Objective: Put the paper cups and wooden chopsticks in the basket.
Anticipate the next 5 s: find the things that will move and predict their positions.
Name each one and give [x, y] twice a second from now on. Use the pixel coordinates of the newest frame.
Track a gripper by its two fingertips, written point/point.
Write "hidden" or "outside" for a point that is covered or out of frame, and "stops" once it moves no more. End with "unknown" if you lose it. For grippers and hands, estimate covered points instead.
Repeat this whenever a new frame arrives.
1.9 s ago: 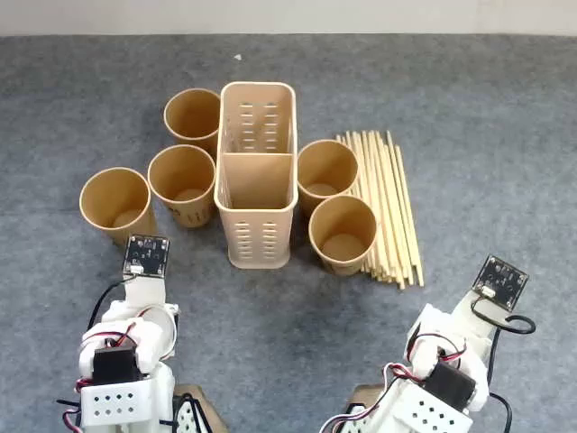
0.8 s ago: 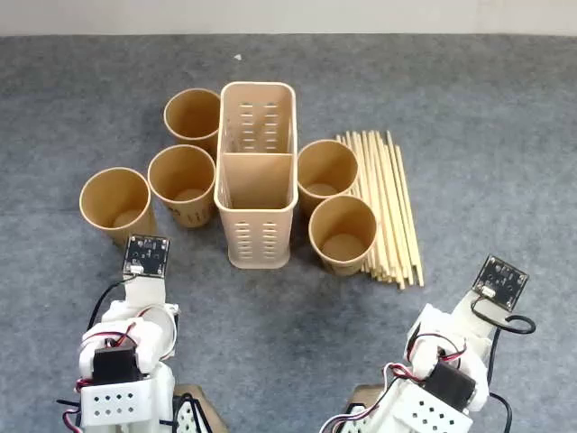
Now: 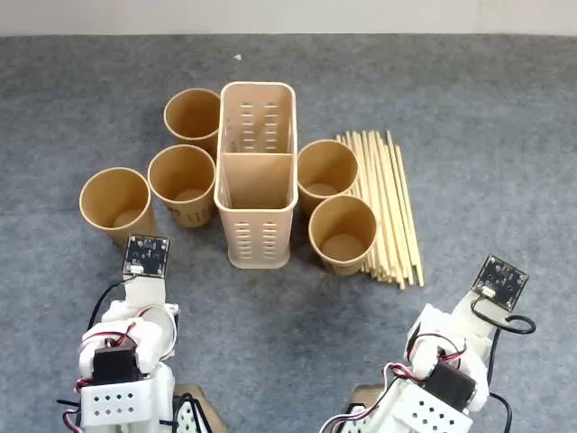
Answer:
brown paper cup: [119, 207] [119, 207] [119, 207] [119, 207] [119, 207] [119, 207] [119, 207] [119, 207] [119, 207] [119, 207] [91, 164]
brown paper cup: [343, 235] [343, 235] [343, 235] [343, 235] [343, 235] [343, 235] [342, 235] [338, 237] [332, 240] [326, 243] [340, 219]
left gripper: [142, 305]/[153, 306] [142, 305]/[153, 306] [143, 305]/[154, 306] [89, 249]/[109, 247] [35, 194]/[65, 188] [5, 163]/[39, 152] [3, 176]/[43, 162] [16, 191]/[60, 178] [36, 197]/[79, 185] [56, 202]/[97, 193] [39, 163]/[68, 156]
right gripper: [458, 318]/[468, 323] [458, 318]/[468, 323] [458, 318]/[468, 323] [446, 270]/[465, 271] [434, 222]/[461, 219] [398, 192]/[430, 188] [366, 212]/[399, 206] [358, 231]/[385, 226] [356, 234]/[376, 230] [353, 236]/[366, 234] [370, 212]/[382, 210]

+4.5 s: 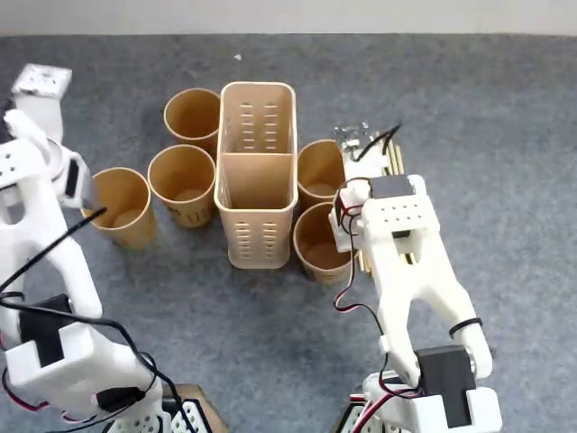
brown paper cup: [119, 207] [91, 164] [64, 120] [105, 101] [249, 120] [262, 126] [258, 123] stops
brown paper cup: [326, 243] [340, 219] [353, 196] [362, 175] [362, 155] [344, 146] [317, 114] [272, 117] [267, 107] [258, 111] [256, 113]
left gripper: [56, 202]/[97, 193] [39, 163]/[68, 156] [21, 124]/[39, 119] [68, 105]/[78, 103] [211, 115]/[220, 117] [225, 119]/[234, 121] [192, 71]/[235, 69] [120, 57]/[174, 49] [102, 73]/[154, 66] [101, 118]/[150, 112] [120, 159]/[162, 155]
right gripper: [353, 236]/[366, 234] [370, 212]/[382, 210] [387, 188]/[398, 186] [397, 167]/[408, 166] [397, 150]/[408, 149] [379, 143]/[389, 142] [355, 117]/[365, 113] [303, 114]/[314, 111] [290, 104]/[309, 99] [336, 108]/[371, 104] [344, 161]/[377, 157]

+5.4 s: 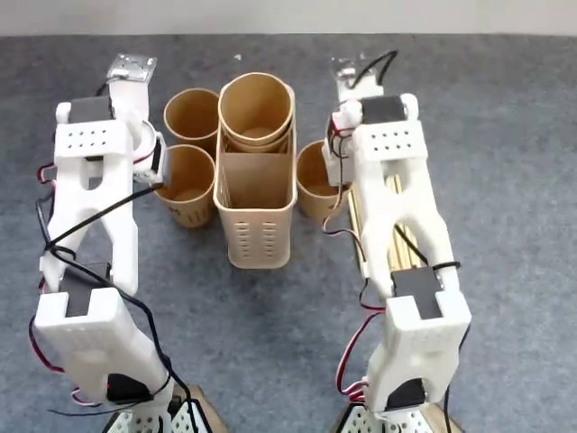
brown paper cup: [256, 124] [256, 124] [256, 124] [256, 124] [256, 124] [224, 120] [225, 119] [237, 119] [243, 119] stops
brown paper cup: [256, 113] [256, 113] [256, 113] [256, 113] [256, 113] [223, 109] [224, 109] [236, 110] [243, 111] stops
brown paper cup: [183, 185] [174, 188] [160, 127] [189, 87] [249, 98] [215, 85] [165, 187] [115, 319] [87, 399] [90, 400] [91, 401]
brown paper cup: [326, 179] [323, 187] [339, 149] [351, 119] [335, 121] [304, 99] [283, 97] [266, 102] [254, 103] [252, 102] [246, 100]
beige plastic basket: [257, 175] [257, 175] [257, 175] [257, 175] [257, 175] [237, 174] [240, 173] [250, 173] [255, 172] stops
left gripper: [132, 177]/[168, 175] [146, 180]/[155, 180] [123, 129]/[133, 128] [146, 90]/[157, 90] [211, 95]/[220, 97] [191, 61]/[251, 63] [143, 60]/[212, 57] [90, 71]/[155, 60] [51, 89]/[111, 72] [44, 106]/[101, 89] [46, 114]/[104, 99]
right gripper: [341, 175]/[370, 171] [343, 184]/[353, 182] [368, 151]/[378, 149] [387, 124]/[398, 123] [373, 127]/[384, 125] [339, 98]/[350, 95] [316, 96]/[327, 93] [297, 102]/[307, 99] [281, 103]/[295, 99] [271, 91]/[330, 65] [245, 77]/[317, 40]

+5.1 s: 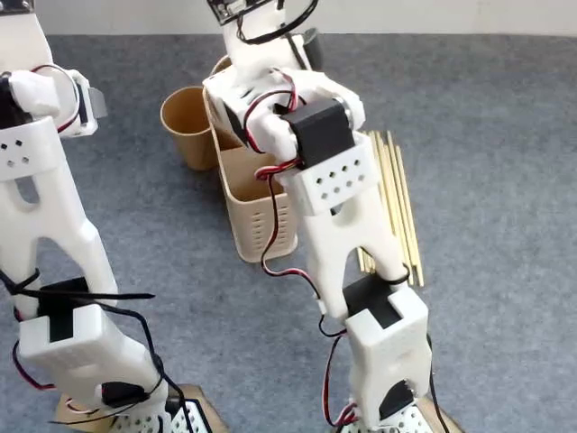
brown paper cup: [243, 119] [244, 119] [246, 120] [251, 126] [252, 127] [248, 124] [243, 120] stops
brown paper cup: [243, 111] [244, 111] [246, 113] [252, 121] [254, 123] [249, 119] [244, 114] stops
brown paper cup: [91, 401] [93, 386] [94, 373] [90, 369] [83, 366] [71, 367] [59, 368] [61, 352] [71, 326] [82, 300] [96, 265]
brown paper cup: [245, 99] [245, 103] [247, 107] [254, 116] [256, 119] [250, 114] [244, 108] stops
left gripper: [47, 115]/[105, 101] [52, 216]/[105, 203] [55, 300]/[103, 289] [52, 322]/[97, 312] [42, 335]/[82, 323] [25, 335]/[53, 320] [7, 334]/[25, 317] [0, 324]/[18, 306] [0, 307]/[25, 291] [0, 290]/[32, 275] [29, 275]/[66, 267]
right gripper: [239, 74]/[312, 36] [269, 129]/[328, 100] [295, 177]/[341, 156] [300, 197]/[341, 178] [309, 227]/[346, 207] [324, 270]/[360, 248] [338, 313]/[373, 289] [344, 329]/[378, 303] [342, 327]/[378, 299] stops

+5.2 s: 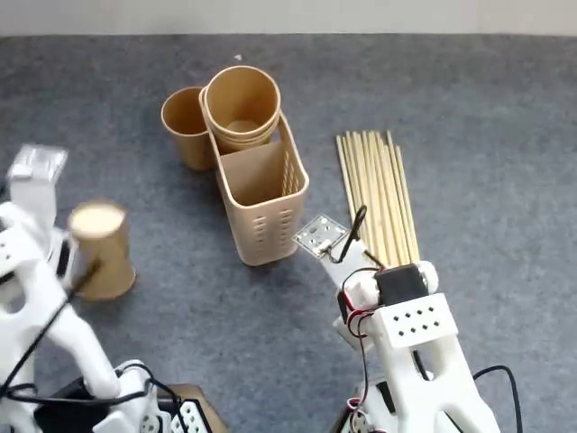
brown paper cup: [102, 251] [133, 211] [133, 211] [150, 193] [145, 171] [147, 139] [219, 89] [251, 95] [243, 99] stops
left gripper: [41, 269]/[79, 263] [54, 238]/[90, 242] [68, 226]/[101, 231] [120, 192]/[131, 198] [118, 165]/[127, 169] [112, 135]/[122, 139] [174, 87]/[185, 91] [208, 82]/[231, 84] [173, 67]/[233, 65] [133, 94]/[180, 88] [150, 128]/[162, 128]
right gripper: [341, 325]/[377, 296] [341, 325]/[377, 296] [341, 325]/[377, 296] [341, 325]/[377, 296] [341, 324]/[378, 295] [345, 318]/[388, 289] [361, 296]/[417, 270] [361, 291]/[418, 267] [363, 281]/[422, 263] stops

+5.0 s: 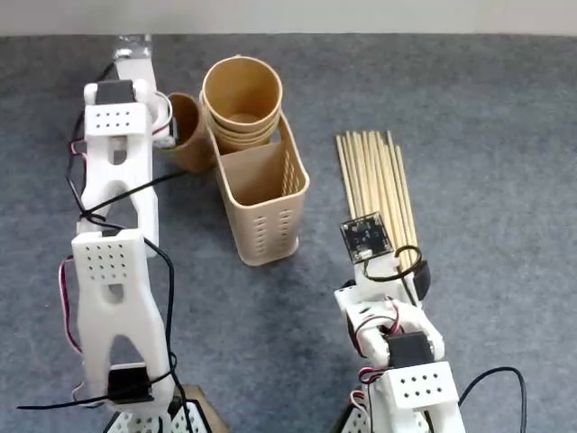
brown paper cup: [183, 132] [145, 38] [229, 66] [247, 88] [243, 95] [241, 100] stops
left gripper: [150, 128]/[162, 128] [106, 45]/[116, 43] [185, 69]/[195, 70] [171, 53]/[225, 53] [138, 35]/[219, 33] [128, 37]/[206, 34] [118, 93]/[196, 92] [137, 191]/[203, 192] [141, 226]/[196, 226] stops
right gripper: [364, 280]/[423, 262] [364, 280]/[423, 262] [364, 280]/[423, 262] [364, 280]/[423, 262] [364, 280]/[423, 263] [364, 281]/[423, 264] [373, 279]/[433, 265] [397, 253]/[456, 246] [402, 222]/[451, 222] [402, 224]/[445, 227] [404, 222]/[447, 226]

